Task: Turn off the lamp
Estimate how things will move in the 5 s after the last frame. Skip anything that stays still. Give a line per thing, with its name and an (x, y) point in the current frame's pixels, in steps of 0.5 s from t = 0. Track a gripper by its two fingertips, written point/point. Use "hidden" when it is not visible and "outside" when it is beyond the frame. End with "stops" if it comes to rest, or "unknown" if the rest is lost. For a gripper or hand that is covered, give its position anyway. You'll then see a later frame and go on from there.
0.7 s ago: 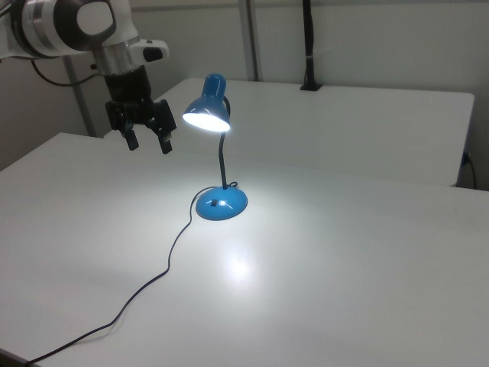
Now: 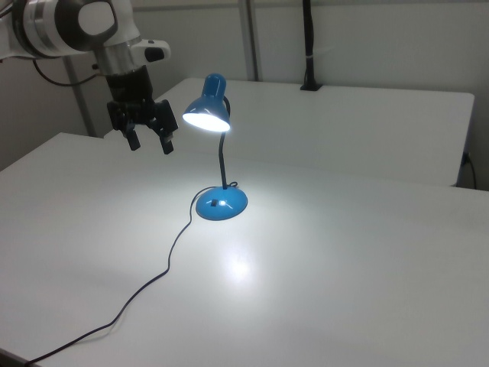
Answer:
gripper: (169, 152)/(139, 149) (169, 152)/(139, 149) (164, 156)/(147, 154) (156, 157)/(155, 157) (161, 152)/(161, 152) (180, 170)/(180, 170) (203, 190)/(203, 190) (212, 200)/(212, 200) (215, 200)/(214, 200) (215, 204)/(214, 204) (215, 207)/(214, 207)

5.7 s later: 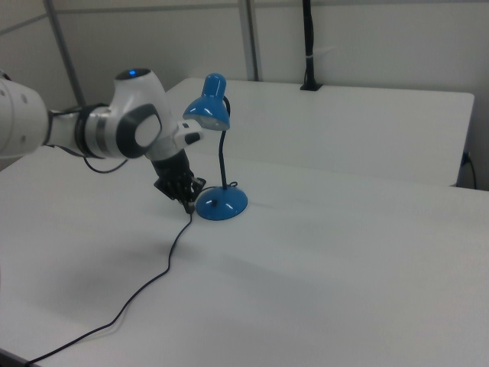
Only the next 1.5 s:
gripper: (194, 212)/(193, 212) (170, 186)/(170, 186) (166, 161)/(162, 160) (173, 153)/(143, 153)

